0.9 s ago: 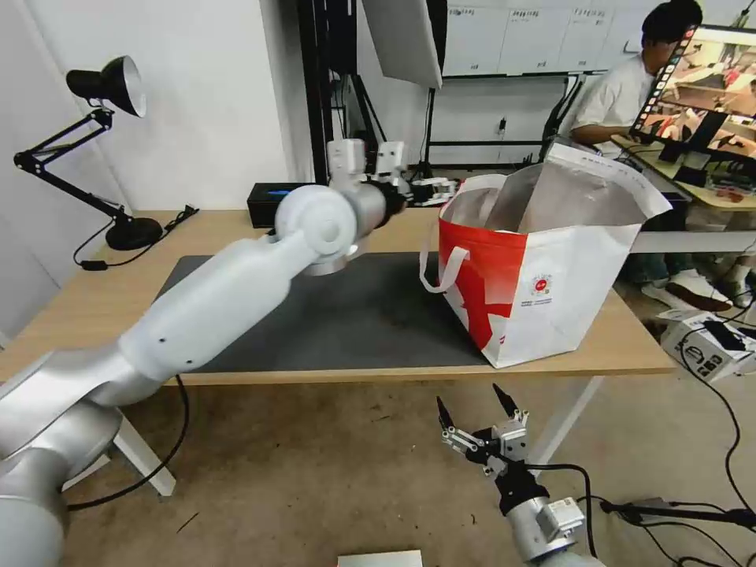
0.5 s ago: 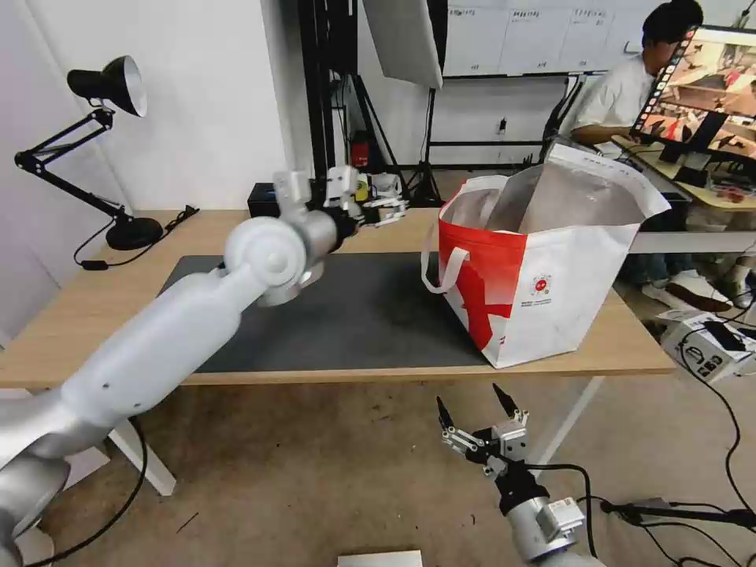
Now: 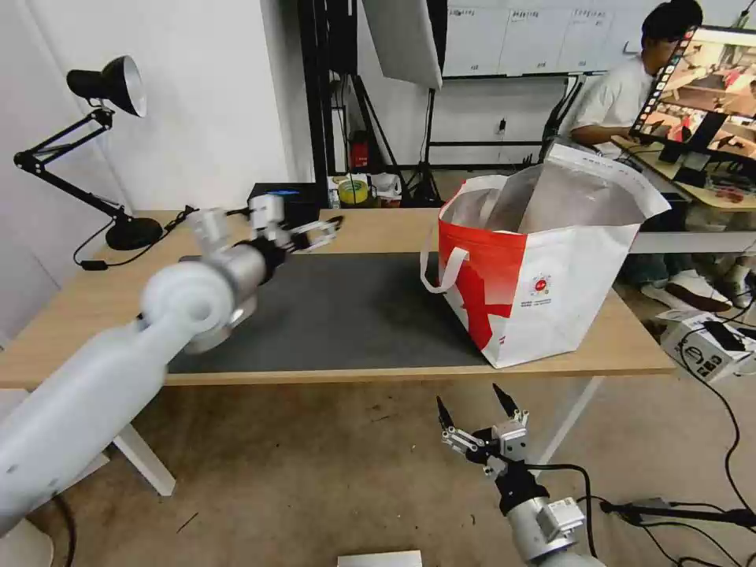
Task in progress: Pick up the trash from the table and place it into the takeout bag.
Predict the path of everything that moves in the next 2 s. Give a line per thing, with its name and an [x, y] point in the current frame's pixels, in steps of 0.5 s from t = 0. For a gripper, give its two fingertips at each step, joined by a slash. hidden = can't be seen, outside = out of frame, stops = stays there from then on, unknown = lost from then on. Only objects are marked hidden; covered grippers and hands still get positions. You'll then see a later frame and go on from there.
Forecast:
robot's left gripper: [294, 226]/[337, 219] [211, 270]/[256, 262] [142, 322]/[195, 314] [126, 382]/[181, 373] [129, 399]/[183, 393]

